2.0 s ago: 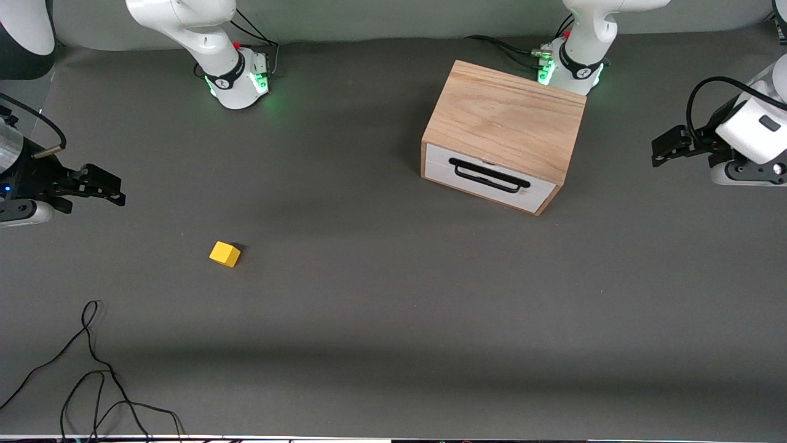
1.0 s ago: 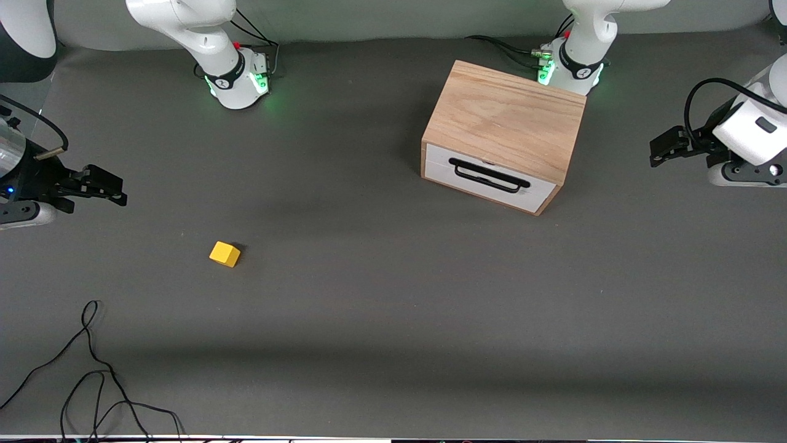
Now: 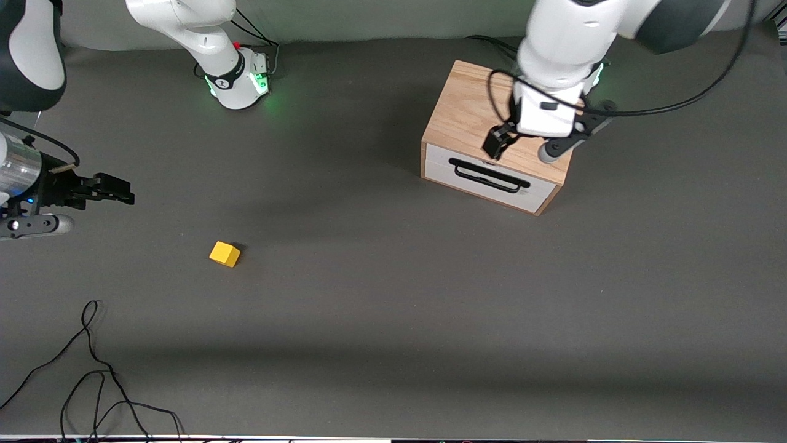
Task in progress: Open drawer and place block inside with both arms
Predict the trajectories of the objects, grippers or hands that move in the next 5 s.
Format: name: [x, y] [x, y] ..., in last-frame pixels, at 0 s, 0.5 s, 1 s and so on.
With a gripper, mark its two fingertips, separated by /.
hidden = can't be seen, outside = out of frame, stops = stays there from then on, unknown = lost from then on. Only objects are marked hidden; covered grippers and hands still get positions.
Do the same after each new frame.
white-fronted wooden drawer: [498, 149] [498, 149] [498, 149] [498, 149] [498, 149] [498, 149] [498, 149] [497, 152] [494, 161] [488, 176] [485, 183]
robot's left gripper: [498, 156]/[535, 129] [471, 159]/[492, 122] [472, 180]/[491, 144] [474, 193]/[491, 160] [472, 203]/[489, 171] [471, 207]/[488, 176] [473, 213]/[490, 182] [473, 218]/[489, 187] [468, 232]/[484, 201] [463, 252]/[478, 220] [455, 261]/[471, 230]
robot's right gripper: [86, 205]/[131, 200] [121, 228]/[161, 224] [152, 239]/[188, 235] [169, 251]/[203, 248] [182, 256]/[214, 254] [209, 255]/[241, 253] [209, 256]/[241, 254] [209, 256]/[240, 255] [206, 253]/[236, 255] [212, 250]/[240, 255] [215, 248]/[242, 253]

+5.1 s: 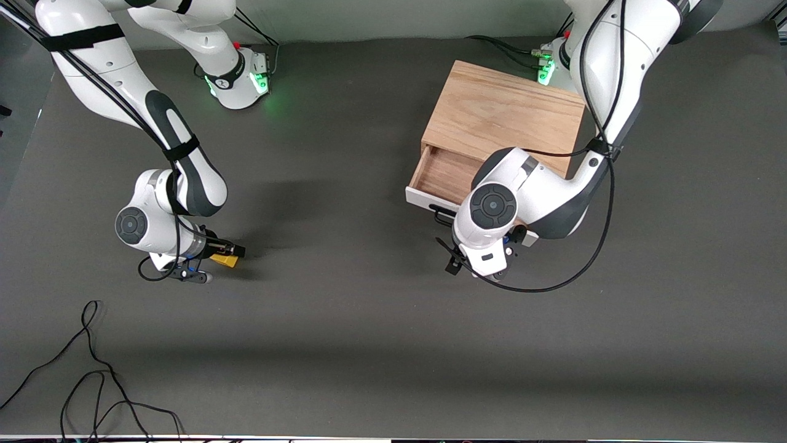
yellow block: [225, 255] [225, 257] [215, 263] [183, 249] [233, 237] [285, 225] [338, 212] [371, 204] [402, 197] [434, 189] [438, 193]
white-fronted wooden drawer: [484, 185] [482, 193] [480, 201] stops
robot's left gripper: [454, 263]/[470, 232] [455, 272]/[471, 240] [455, 280]/[470, 248] [452, 287]/[468, 253] [539, 256]/[567, 222] [631, 212]/[671, 189] [659, 189]/[705, 176] [662, 189]/[711, 184] stops
robot's right gripper: [217, 248]/[242, 253] [224, 250]/[240, 253] [213, 258]/[230, 260] [181, 243]/[202, 244] [166, 218]/[189, 217] [248, 216]/[271, 217] [330, 203]/[353, 207] [396, 189]/[419, 195] [426, 176]/[447, 183] [428, 184]/[447, 192] [430, 194]/[448, 202]

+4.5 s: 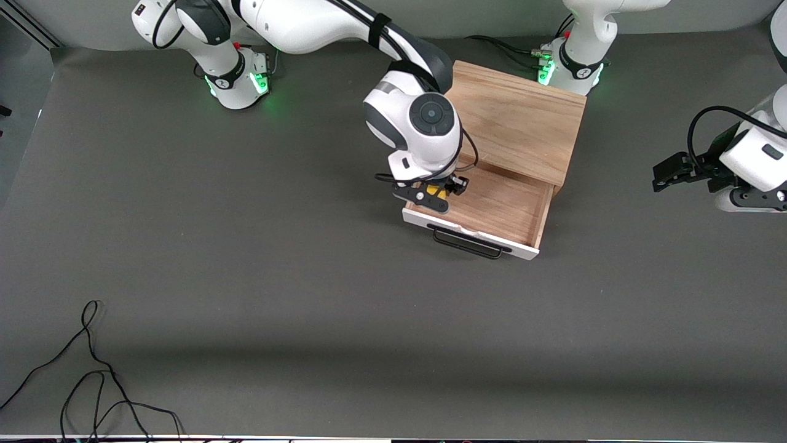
yellow block: [437, 188] [439, 194] [441, 199] [443, 204] [447, 201] stops
robot's right gripper: [427, 185]/[447, 192] [430, 195]/[448, 202] [430, 197]/[448, 205] [433, 200]/[451, 207] [437, 198]/[456, 206] [442, 192]/[461, 199] [440, 190]/[464, 199] [436, 191]/[467, 202] [415, 198]/[448, 212] [351, 207]/[391, 219] [231, 208]/[277, 215]

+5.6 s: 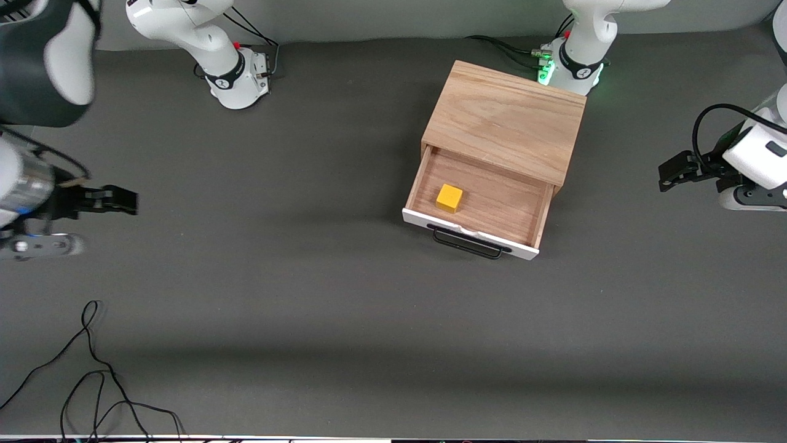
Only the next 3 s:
robot's right gripper: [79, 213]/[132, 210] [63, 216]/[111, 212] [67, 217]/[113, 212] [54, 212]/[95, 206] [58, 196]/[104, 190] [27, 200]/[78, 195] [33, 203]/[84, 197]

